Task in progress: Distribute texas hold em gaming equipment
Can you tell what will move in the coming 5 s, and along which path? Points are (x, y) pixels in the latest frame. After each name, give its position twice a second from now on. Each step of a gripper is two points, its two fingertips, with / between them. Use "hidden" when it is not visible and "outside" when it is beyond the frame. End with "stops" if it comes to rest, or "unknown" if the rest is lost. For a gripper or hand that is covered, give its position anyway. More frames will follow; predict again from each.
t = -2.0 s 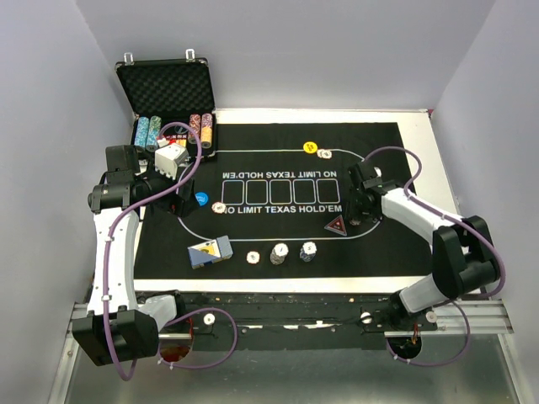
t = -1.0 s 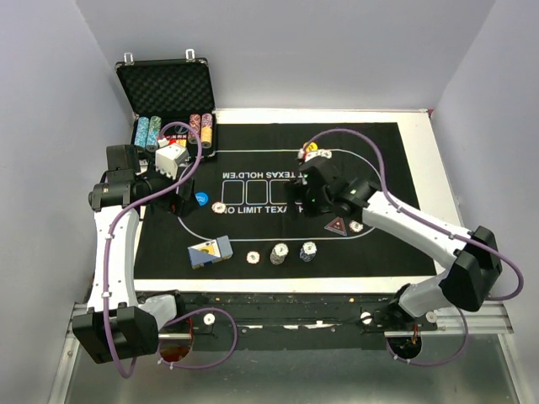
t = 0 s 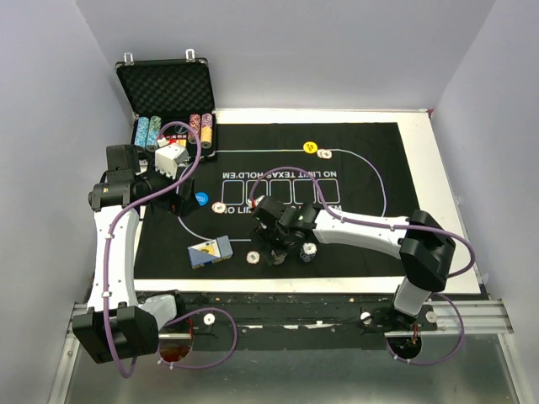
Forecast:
grey-white poker chip stack: (280, 250) (280, 250) (280, 247) (261, 232) (242, 216) (235, 211) stops
right gripper: (271, 260)/(285, 248) (273, 257)/(284, 248) (275, 252)/(284, 245) (256, 236)/(265, 229) (237, 220)/(247, 213) (230, 220)/(245, 209) (247, 230)/(262, 219) (262, 255)/(281, 241) (270, 260)/(284, 250) stops

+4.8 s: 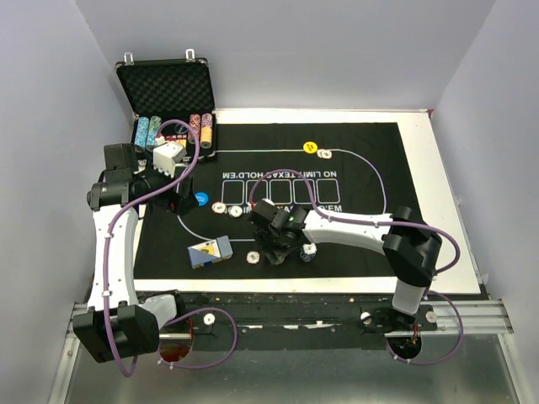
grey-white poker chip stack: (279, 252) (279, 252) hidden hidden (308, 162) stops
right gripper: (273, 261)/(285, 252) (274, 257)/(284, 249) (289, 208)/(299, 202) (301, 167)/(312, 164) (302, 164)/(314, 161) (300, 166)/(317, 162) (288, 193)/(307, 186) (267, 242)/(285, 231) (266, 256)/(286, 243) (267, 265)/(286, 250) (270, 263)/(285, 251)

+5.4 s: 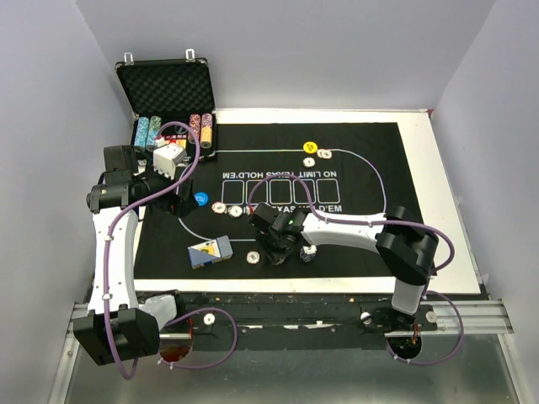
grey-white poker chip stack: (278, 254) (277, 246) hidden hidden hidden (355, 206) (355, 206) (355, 206) (355, 206) hidden hidden
right gripper: (273, 261)/(285, 252) (272, 247)/(283, 239) (312, 212)/(324, 207) (329, 198)/(343, 196) (332, 193)/(348, 192) (335, 188)/(354, 187) (319, 206)/(337, 203) (309, 232)/(325, 227) (299, 253)/(313, 246) (289, 240)/(302, 234) (279, 227)/(290, 222)

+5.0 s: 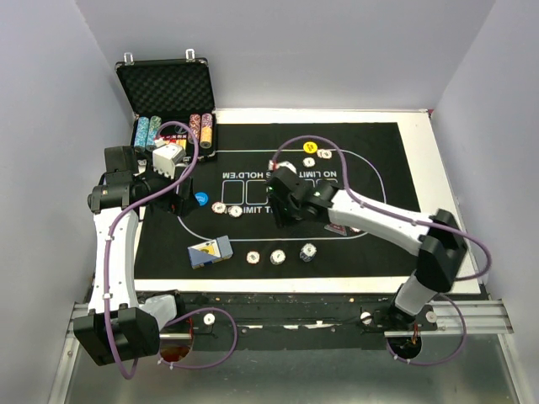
blue-white poker chip stack: (308, 251) (308, 251) (308, 251) (308, 251) (308, 251) (308, 251) (308, 251) (308, 251) (308, 251) (313, 239) (324, 210)
right gripper: (279, 226)/(290, 221) (239, 207)/(249, 201) (229, 201)/(239, 194) (229, 198)/(240, 191) (232, 190)/(247, 183) (266, 220)/(283, 212) (292, 251)/(312, 241) (297, 257)/(315, 247) (300, 256)/(315, 248) (307, 243)/(319, 237) (318, 212)/(329, 209)

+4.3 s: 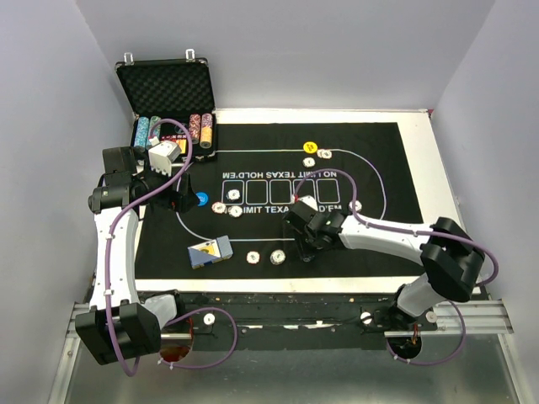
blue-white poker chip stack: (308, 251) (319, 221) (330, 192) (341, 162) stops
right gripper: (302, 256)/(314, 248) (314, 225)/(325, 220) (325, 194)/(336, 192) (336, 162)/(347, 163) (330, 161)/(348, 162) (316, 182)/(334, 181) (295, 233)/(314, 226) (293, 255)/(315, 244) (295, 262)/(314, 252) (301, 262)/(315, 254) (311, 253)/(324, 245)

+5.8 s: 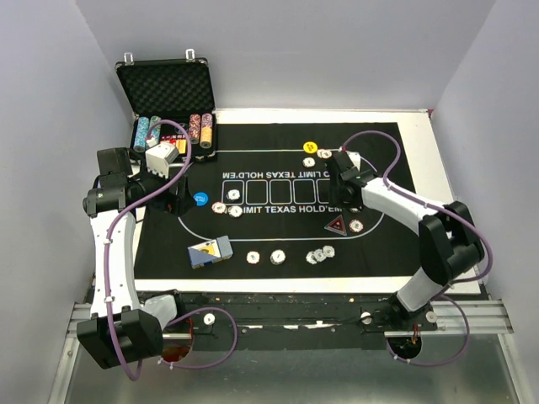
left gripper: (179, 216)/(195, 206) (178, 224)/(195, 215) (178, 232)/(194, 224) (181, 251)/(199, 236) (181, 262)/(202, 240) (168, 238)/(187, 226) (161, 234)/(184, 222) (159, 230)/(182, 219) (155, 226)/(178, 214) (158, 230)/(179, 218) (164, 237)/(181, 224)
right gripper: (334, 206)/(345, 204) (321, 203)/(335, 200) (309, 199)/(325, 197) (299, 199)/(315, 197) (279, 218)/(291, 211) (237, 251)/(242, 235) (216, 261)/(213, 242) (216, 262)/(212, 243) (216, 261)/(211, 243) (220, 259)/(216, 241) (225, 257)/(222, 238)

